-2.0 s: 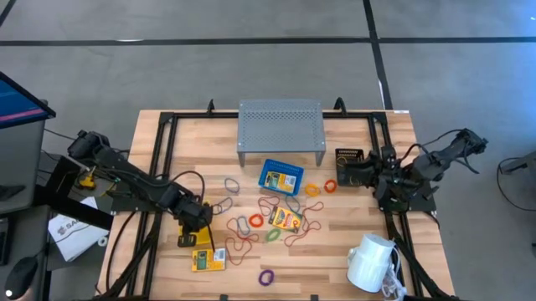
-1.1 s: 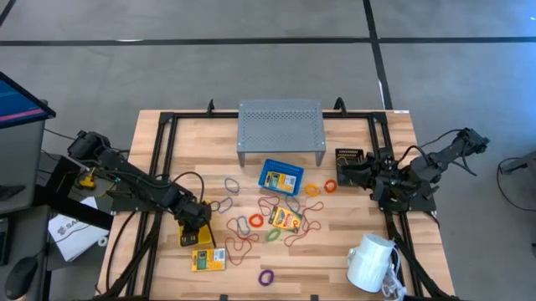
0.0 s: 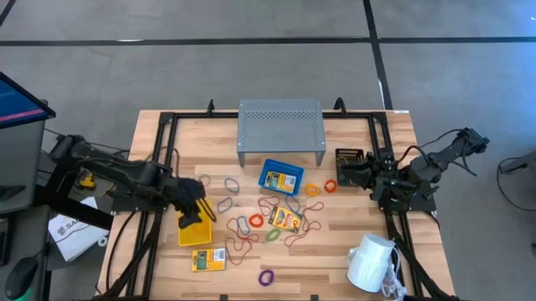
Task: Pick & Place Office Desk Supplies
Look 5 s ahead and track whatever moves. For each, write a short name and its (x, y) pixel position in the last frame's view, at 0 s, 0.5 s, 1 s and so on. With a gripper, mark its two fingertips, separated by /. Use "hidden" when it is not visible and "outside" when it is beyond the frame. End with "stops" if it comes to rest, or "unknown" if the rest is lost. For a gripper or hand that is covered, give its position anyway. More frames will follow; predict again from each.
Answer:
yellow-orange hair tie: (312, 190) (312, 190) (312, 190) (312, 190) hidden hidden hidden hidden hidden (317, 181) (312, 175)
robot's left gripper: (200, 212)/(201, 221) (225, 175)/(223, 184) (236, 171)/(235, 180) (237, 171)/(236, 181) (237, 171)/(236, 181) (237, 171)/(236, 181) (237, 173)/(236, 182) (237, 172)/(236, 181) (237, 172)/(236, 181) (237, 172)/(236, 181) (236, 159)/(235, 170)
robot's right gripper: (341, 172)/(341, 168) (341, 170)/(342, 166) (325, 179)/(326, 175) (315, 186)/(317, 178) (309, 196)/(309, 190) (309, 197)/(310, 188) (309, 197)/(310, 189) (312, 196)/(313, 192) (313, 195)/(313, 195) (315, 187)/(315, 187) (310, 178)/(310, 178)

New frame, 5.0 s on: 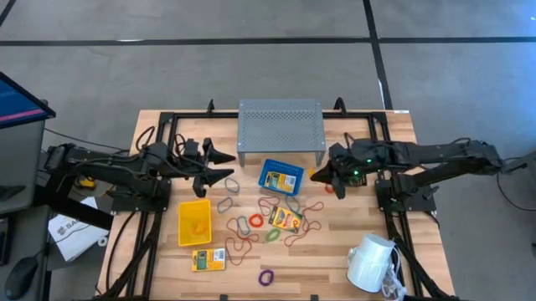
yellow-orange hair tie: (312, 175) (298, 182) (283, 190) (271, 191) (265, 190) (263, 186) (261, 183) (260, 183) (260, 184) (244, 183) (219, 181)
robot's left gripper: (236, 159)/(235, 170) (250, 161)/(247, 173) (268, 171)/(261, 183) (267, 181)/(257, 192) (263, 181)/(254, 191) (263, 181)/(255, 190) (263, 181)/(256, 188) (259, 185)/(259, 185) (258, 186)/(258, 186) (250, 182)/(250, 182) (218, 182)/(218, 182)
robot's right gripper: (310, 178)/(310, 178) (301, 183)/(301, 183) (280, 195)/(280, 195) (270, 195)/(270, 195) (267, 193)/(267, 193) (266, 186)/(266, 186) (265, 181)/(265, 181) (265, 180)/(265, 180) (267, 182)/(261, 175) (269, 173)/(262, 166) (288, 163)/(283, 157)

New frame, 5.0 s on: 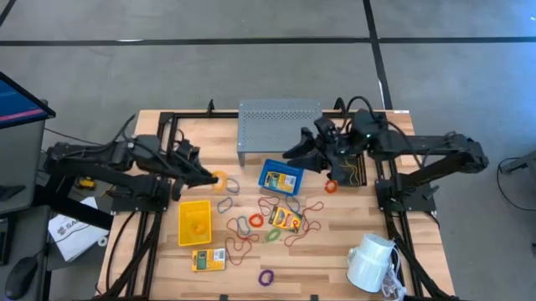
yellow-orange hair tie: (219, 181) hidden hidden hidden hidden hidden (202, 227) stops
robot's left gripper: (218, 182)/(218, 182) (194, 209)/(194, 210) (194, 220)/(194, 220) (196, 222)/(196, 223) (194, 222)/(196, 227) (196, 221)/(200, 229) (232, 203)/(233, 210) (246, 208)/(246, 215) (243, 210)/(244, 216) (225, 200)/(227, 206) (226, 204)/(227, 210)
robot's right gripper: (288, 163)/(283, 157) (304, 156)/(303, 151) (306, 161)/(305, 156) (308, 172)/(306, 167) (309, 177)/(307, 171) (310, 178)/(307, 172) (308, 172)/(306, 167) (320, 167)/(320, 162) (350, 175)/(351, 170) (342, 179)/(344, 174) (342, 179)/(344, 174)

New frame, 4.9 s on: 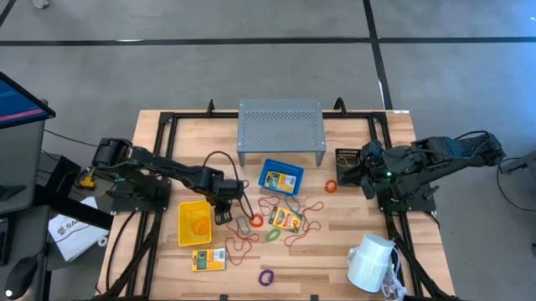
blue rubber band: hidden hidden hidden hidden hidden (245, 182) (255, 170) (257, 168) (262, 174) stops
robot's left gripper: (225, 204)/(226, 209) (228, 206)/(230, 211) (228, 207)/(228, 208) (226, 207)/(226, 207) (231, 202)/(231, 202) (251, 183)/(251, 183) (255, 166)/(255, 166) (255, 168)/(255, 168) (262, 174)/(262, 174) stops
robot's right gripper: (342, 179)/(344, 174) (341, 178)/(342, 174) (340, 178)/(342, 173) (340, 178)/(341, 173) (338, 177)/(338, 172) (323, 170)/(323, 164) (300, 166)/(298, 157) (282, 164)/(282, 156) (266, 166)/(265, 158) (259, 171)/(259, 164) (259, 168)/(259, 167)

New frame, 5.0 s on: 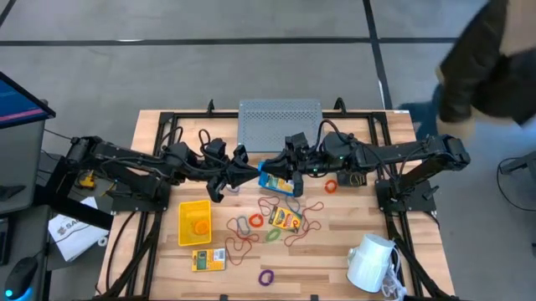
blue rubber band: (260, 171) (276, 166) (292, 160) (313, 158) (337, 170) (348, 175) (354, 177) stops
robot's left gripper: (261, 173)/(261, 173) (262, 167)/(261, 170) (253, 149)/(250, 157) (227, 152)/(225, 159) (210, 157)/(207, 164) (209, 160)/(208, 167) (216, 162)/(215, 169) (224, 164)/(224, 170) stops
robot's right gripper: (259, 168)/(259, 167) (263, 166)/(263, 166) (281, 156)/(281, 156) (312, 153)/(312, 153) (346, 164)/(346, 164) (353, 172)/(353, 172) (350, 165)/(350, 165) (350, 166)/(353, 166) (342, 163)/(351, 160) (352, 164)/(361, 162) (352, 168)/(358, 166)

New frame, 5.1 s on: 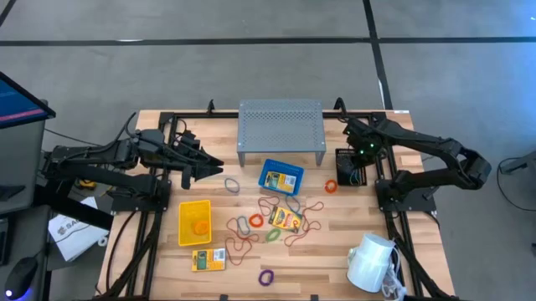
robot's left gripper: (224, 164)/(224, 170) (224, 164)/(224, 170) (224, 166)/(223, 172) (225, 166)/(224, 172) (250, 192)/(250, 196) (267, 207)/(270, 210) (279, 212)/(281, 215) (272, 214)/(275, 216) stops
robot's right gripper: (350, 170)/(356, 168) (348, 172)/(353, 170) (335, 172)/(340, 170) (329, 180)/(329, 178) (326, 188)/(326, 184) (327, 195)/(326, 191) (327, 197)/(327, 193) (330, 203)/(329, 199) stops

